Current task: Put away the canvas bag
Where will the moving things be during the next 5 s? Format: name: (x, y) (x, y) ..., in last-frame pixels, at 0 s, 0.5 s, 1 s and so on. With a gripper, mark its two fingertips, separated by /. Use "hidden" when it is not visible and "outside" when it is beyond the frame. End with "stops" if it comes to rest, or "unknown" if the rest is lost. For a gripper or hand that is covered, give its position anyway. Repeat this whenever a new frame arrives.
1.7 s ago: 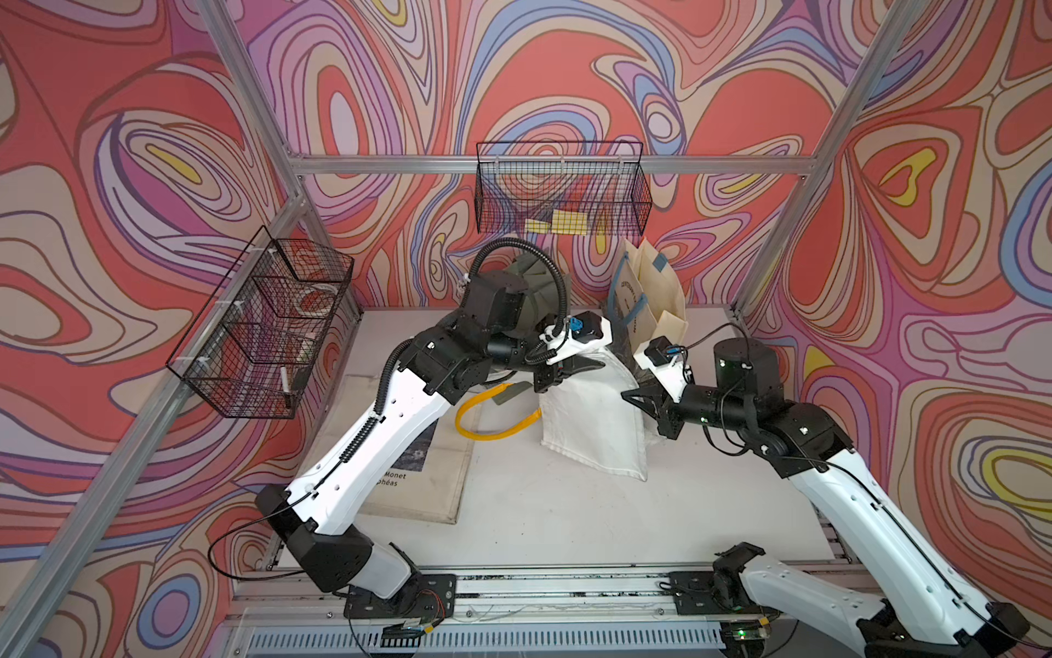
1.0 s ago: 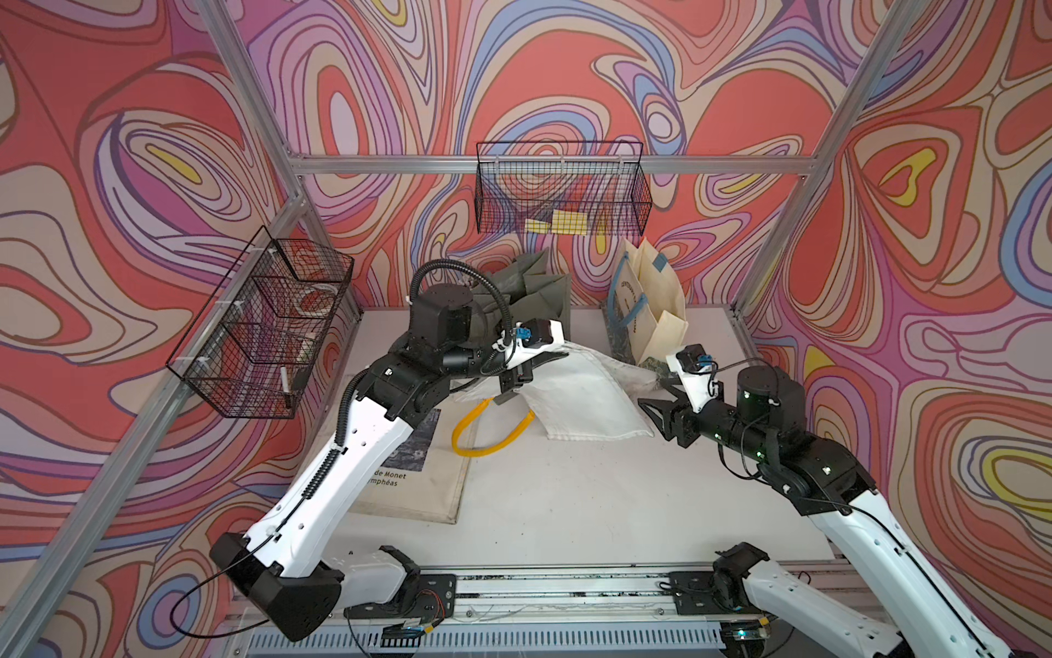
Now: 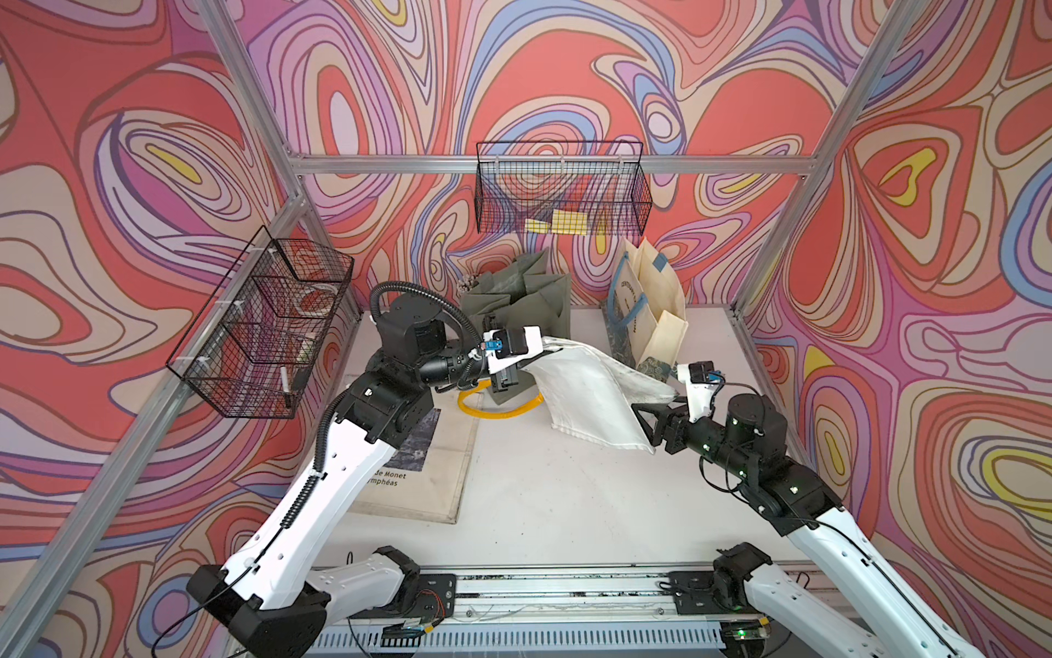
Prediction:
printed canvas bag with yellow handles: (585, 392) (586, 393) (587, 394) (588, 395) (572, 412) (566, 424) (567, 430) (568, 433) (572, 423) (576, 407) (583, 395)
robot's left gripper: (561, 343)/(561, 348) (562, 338)/(563, 343) (562, 341)/(562, 346) (560, 337)/(561, 341) (558, 352)/(558, 357) (560, 369)/(560, 374) (573, 383)/(573, 387) (575, 380)/(575, 385) (579, 374)/(578, 378) (569, 333)/(569, 338) (558, 337)/(559, 342)
robot's right gripper: (633, 406)/(656, 399) (639, 396)/(647, 393) (641, 402)/(671, 383) (640, 432)/(670, 396) (639, 418)/(666, 375) (631, 419)/(652, 369) (614, 420)/(630, 372) (612, 423)/(623, 384) (611, 431)/(625, 400) (621, 430)/(634, 411) (624, 414)/(624, 413)

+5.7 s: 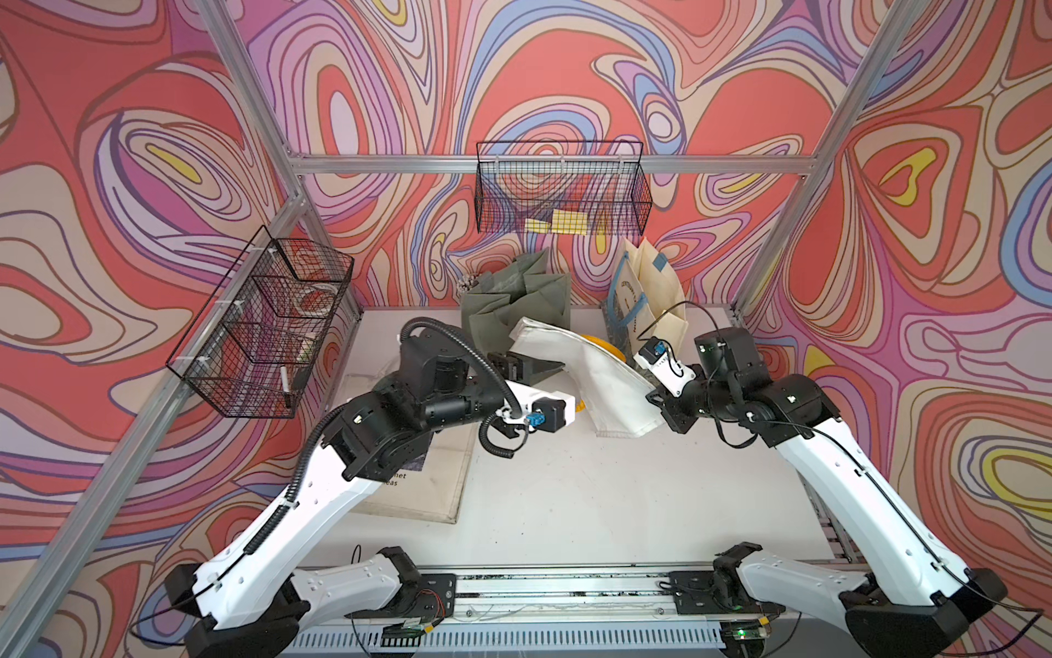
printed canvas bag with yellow handles: (592, 378) (604, 391) (616, 404) (624, 415) (610, 417) (597, 419) (588, 423) (592, 426) (596, 414) stops
robot's left gripper: (564, 366)/(563, 402) (609, 355)/(604, 387) (617, 353)/(615, 373) (616, 358)/(616, 361) (596, 373)/(596, 375) (548, 391)/(549, 393) (537, 381)/(538, 383) (543, 373)/(544, 375) (542, 368)/(543, 370) (543, 369)/(544, 371) (549, 377)/(550, 380)
robot's right gripper: (649, 397)/(650, 396) (667, 402)/(668, 401) (671, 405)/(672, 404) (666, 407)/(668, 405) (650, 416)/(652, 413) (629, 397)/(649, 373) (664, 405)/(683, 390) (628, 419)/(635, 412) (658, 415)/(667, 409) (640, 425)/(644, 423) (628, 411)/(629, 410)

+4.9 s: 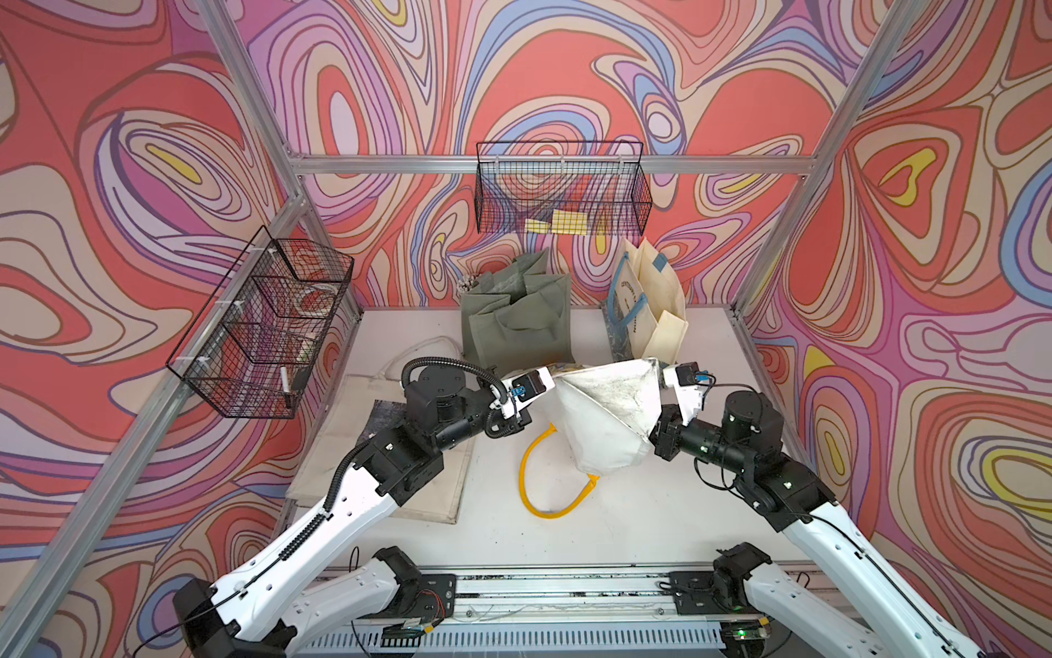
printed canvas bag with yellow handles: (600, 423) (598, 415) (602, 415) (603, 411) (598, 415) (594, 426) (595, 427) (597, 424) (597, 426) (589, 433) (582, 441)
robot's left gripper: (550, 379)/(551, 381) (545, 374)/(546, 376) (548, 375)/(550, 377) (555, 380)/(556, 383) (539, 366)/(540, 369) (543, 372)/(544, 375) (544, 373)/(545, 376) (545, 375)/(546, 377) (547, 380)/(547, 383) (547, 378)/(548, 382) (581, 381)/(583, 415)
robot's right gripper: (627, 412)/(628, 411) (656, 413)/(659, 412) (633, 423)/(634, 422) (624, 409)/(626, 408) (643, 418)/(674, 390) (640, 444)/(660, 400) (642, 448)/(658, 395) (638, 429)/(662, 381) (629, 430)/(650, 380) (632, 411)/(633, 408) (624, 401)/(625, 398)

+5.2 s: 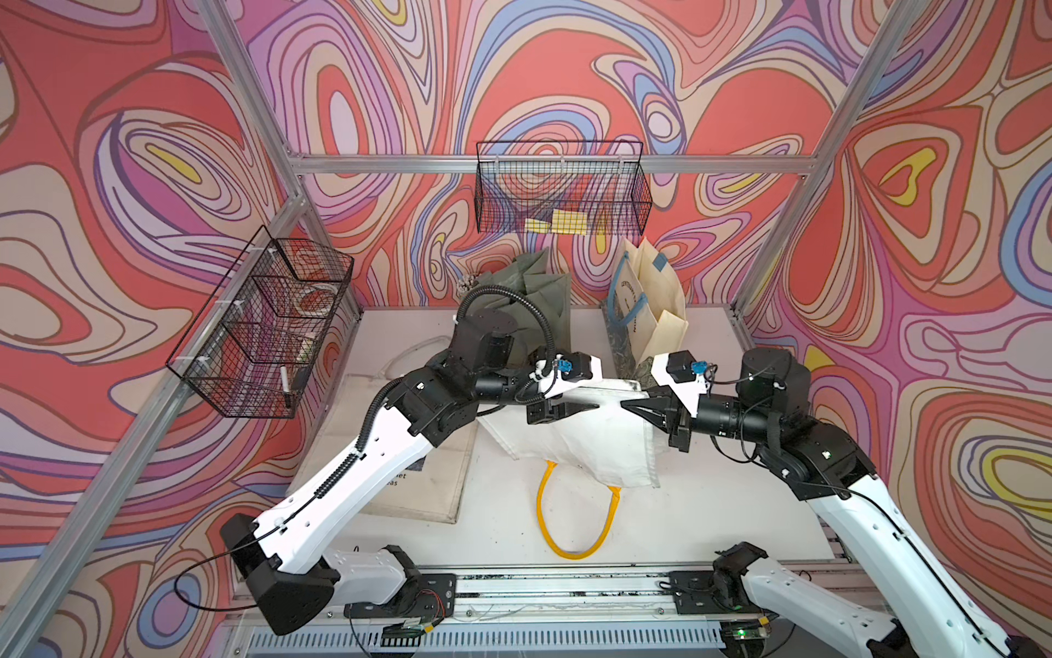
printed canvas bag with yellow handles: (579, 444) (581, 443) (575, 421) (571, 404) (563, 406) (568, 450) (568, 479) (568, 485) stops
robot's left gripper: (594, 373)/(597, 407) (602, 387)/(603, 390) (585, 362)/(585, 365) (580, 347)/(581, 350) (567, 351)/(568, 356) (503, 352)/(527, 387) (506, 390)/(533, 404) (506, 432)/(536, 432) (510, 435)/(542, 433) (513, 446)/(542, 445) (527, 455)/(528, 455)
robot's right gripper: (622, 402)/(623, 399) (619, 400)/(621, 393) (617, 436)/(625, 412) (619, 430)/(627, 415) (618, 413)/(619, 411) (612, 415)/(613, 413) (613, 440)/(614, 437) (619, 452)/(619, 448) (624, 469)/(624, 462) (629, 483)/(628, 478) (630, 483)/(629, 479)

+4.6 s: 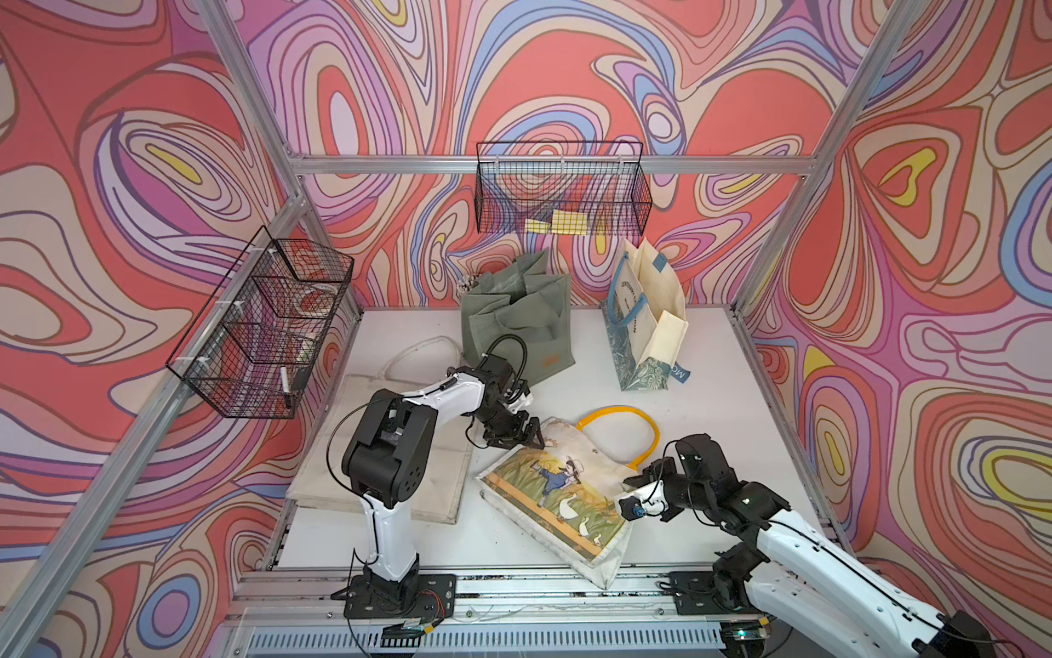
printed canvas bag with yellow handles: (569, 490) (569, 490) (560, 483) (512, 465) (466, 444) (438, 426) (416, 411) (393, 395) (396, 357) (408, 388) (406, 410)
robot's left gripper: (517, 448)/(543, 447) (525, 456)/(526, 456) (508, 441)/(509, 441) (459, 413)/(461, 413) (401, 405)/(402, 405) (380, 363)/(382, 362) (348, 361)/(350, 360) (338, 345)/(339, 344) (351, 317)/(353, 316) (369, 350)/(370, 350) (351, 374)/(368, 369)
robot's right gripper: (628, 485)/(627, 481) (630, 483)/(629, 479) (627, 470)/(627, 466) (586, 449)/(586, 445) (516, 435)/(516, 432) (504, 398)/(504, 394) (470, 407)/(470, 403) (446, 384)/(446, 380) (449, 349)/(449, 346) (461, 383)/(461, 379) (460, 406)/(460, 402)

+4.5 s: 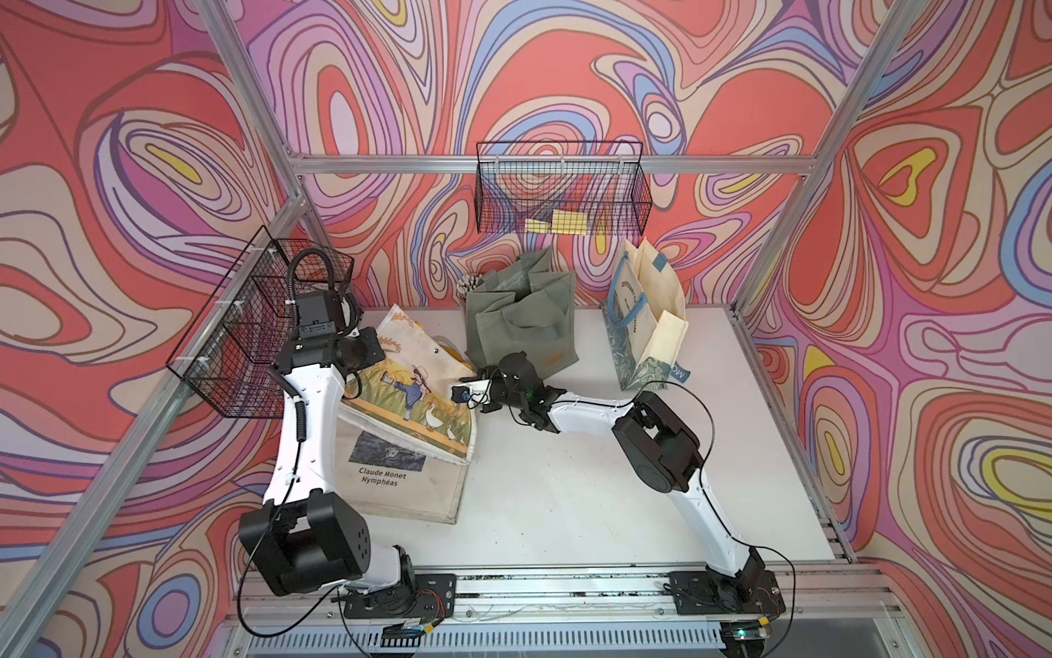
printed canvas bag with yellow handles: (408, 388) (406, 410) (404, 431) stops
robot's left gripper: (369, 350)/(370, 350) (351, 374)/(368, 369) (347, 391)/(371, 382) (382, 419)/(401, 409) (402, 436)/(417, 423) (366, 404)/(387, 391) (366, 413)/(383, 398) (360, 411)/(380, 398) (349, 415)/(373, 404) stops
robot's right gripper: (461, 383)/(461, 379) (460, 406)/(460, 402) (453, 426)/(453, 418) (461, 444)/(462, 404) (478, 432)/(485, 393) (456, 416)/(467, 400) (463, 440)/(471, 433) (461, 423)/(476, 416) (467, 428)/(484, 427) (472, 436)/(491, 435) (473, 427)/(476, 427)

